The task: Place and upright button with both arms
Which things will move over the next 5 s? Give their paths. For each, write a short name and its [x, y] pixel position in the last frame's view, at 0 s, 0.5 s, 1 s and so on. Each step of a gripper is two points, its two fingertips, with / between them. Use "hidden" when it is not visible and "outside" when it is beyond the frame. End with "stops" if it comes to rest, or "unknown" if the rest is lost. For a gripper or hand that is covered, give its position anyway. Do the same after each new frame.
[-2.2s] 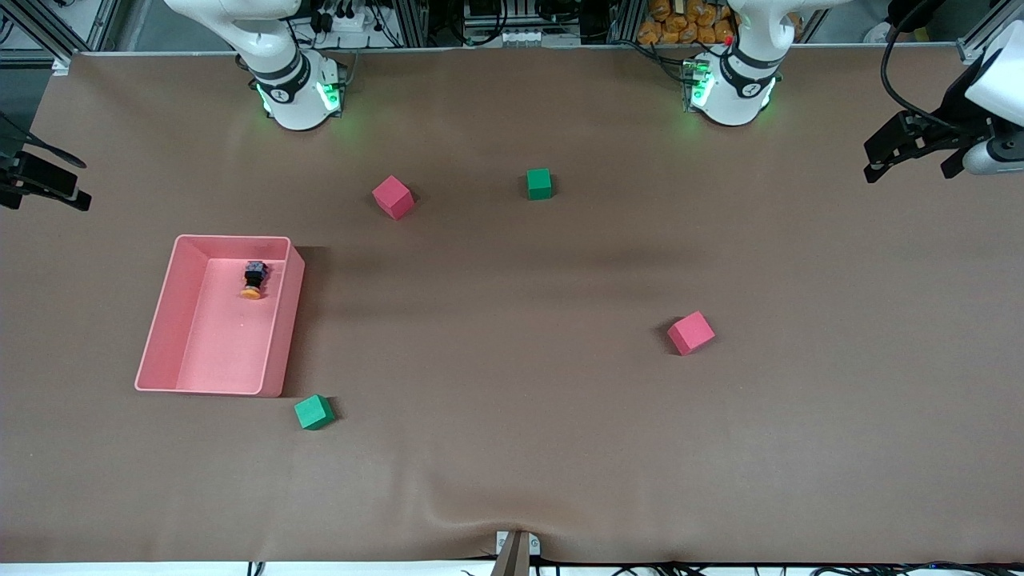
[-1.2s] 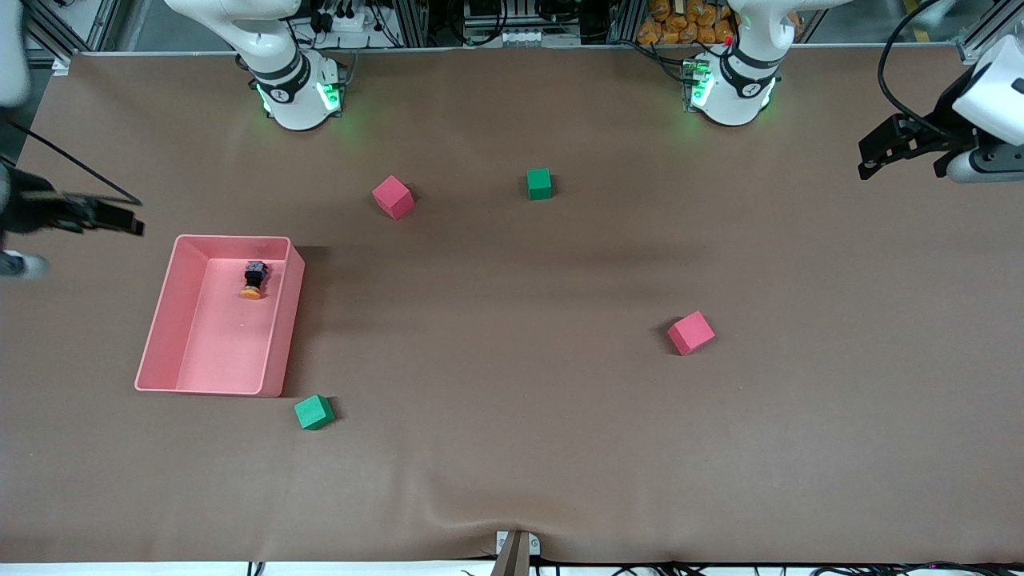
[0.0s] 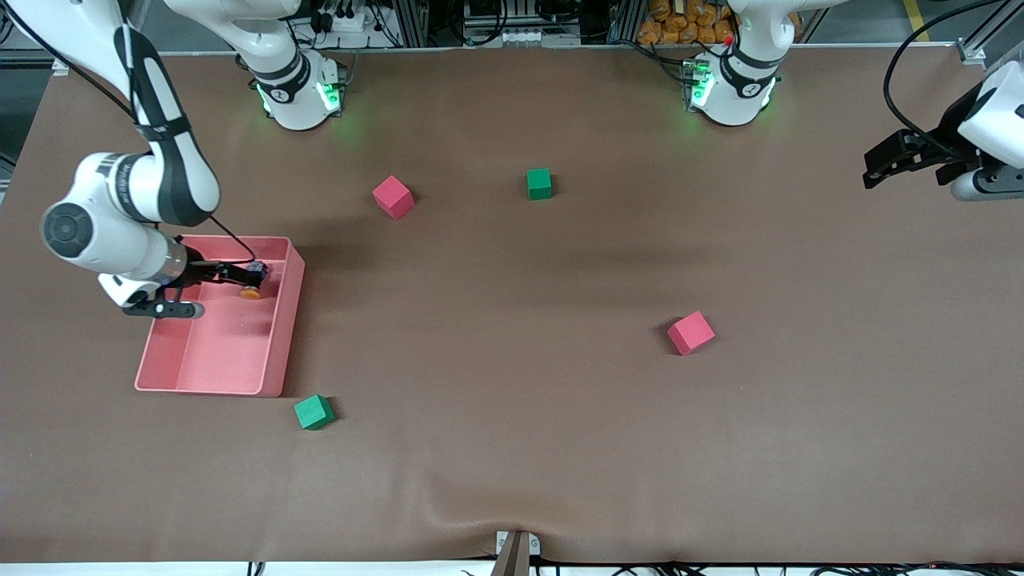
black push button with orange cap: [254, 278] [254, 279] [241, 289] [228, 299] [198, 308] [156, 309] [156, 312] [211, 316] [290, 320] [421, 321] [490, 318]
robot's left gripper: [868, 183]/[936, 179] [872, 188]/[939, 183] [901, 204]/[967, 199] [884, 214]/[949, 211] [857, 219]/[922, 219] [847, 216]/[909, 219] [847, 221]/[908, 223] [851, 221]/[912, 223] [851, 222]/[912, 224] [803, 232]/[863, 239] [716, 264]/[772, 279]
robot's right gripper: [200, 279]/[242, 281] [222, 276]/[261, 278] [244, 266]/[277, 269] [244, 281]/[260, 282] [190, 307]/[210, 302] [139, 313]/[159, 300] [144, 312]/[165, 298] [189, 310]/[212, 300] [287, 313]/[311, 309] [418, 312]/[440, 313] [505, 306]/[525, 304]

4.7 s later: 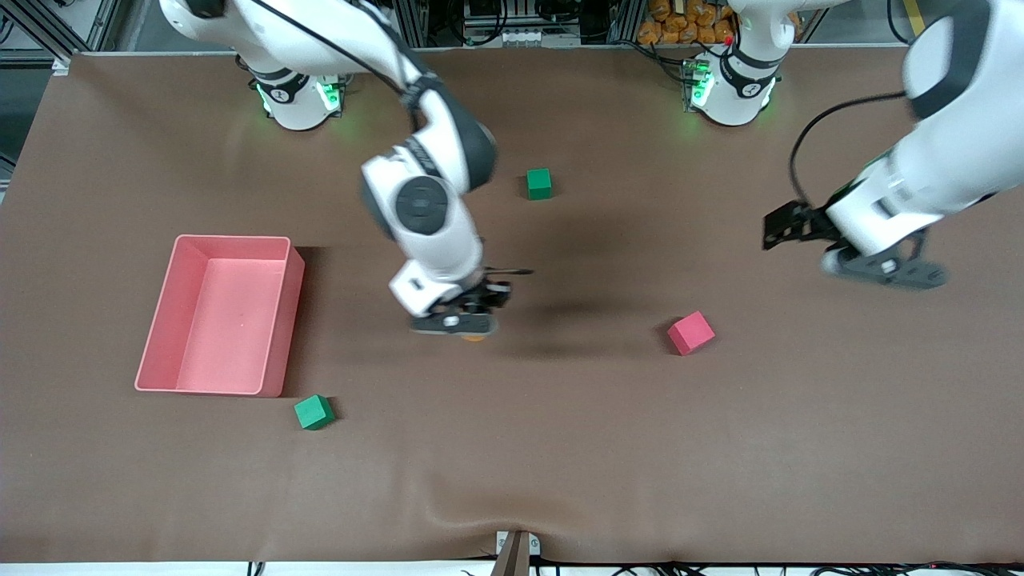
black push button with orange cap: [475, 322] [500, 316] [525, 310] [539, 307] [539, 307] hidden hidden hidden hidden hidden hidden
robot's left gripper: [768, 244]/[827, 254] [687, 273]/[740, 290] [662, 288]/[711, 306] [642, 289]/[688, 306] [570, 298]/[615, 307] [529, 292]/[572, 297] [522, 290]/[562, 293] [517, 290]/[554, 292] [527, 295]/[552, 294] [530, 296]/[548, 294] [492, 285]/[509, 280]
robot's right gripper: [464, 309]/[486, 310] [518, 300]/[537, 297] [528, 300]/[546, 297] [513, 306]/[554, 302] [428, 317]/[480, 309] [286, 298]/[344, 289] [157, 272]/[217, 266] [65, 240]/[121, 242] [48, 224]/[105, 226] [52, 204]/[112, 203] [70, 190]/[136, 187]

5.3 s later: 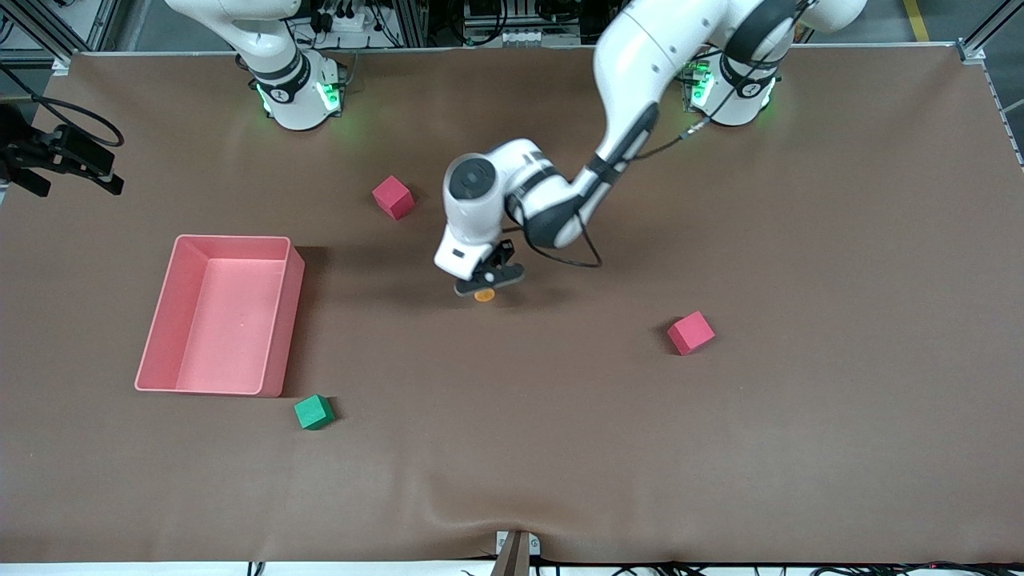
black push button with orange cap: [485, 283] [470, 277] [463, 280] [463, 288] [465, 293] stops
robot's left gripper: [469, 275]/[486, 270] [458, 270]/[476, 265] [455, 286]/[473, 282] [453, 303]/[472, 302] [458, 307]/[476, 307] [453, 305]/[488, 303] [436, 259]/[477, 247] [435, 213]/[481, 194] [609, 270]/[662, 240] [754, 245]/[819, 222] [839, 190]/[903, 176]
robot's right gripper: [51, 190]/[119, 188] [84, 198]/[149, 193] [65, 202]/[133, 198] stops

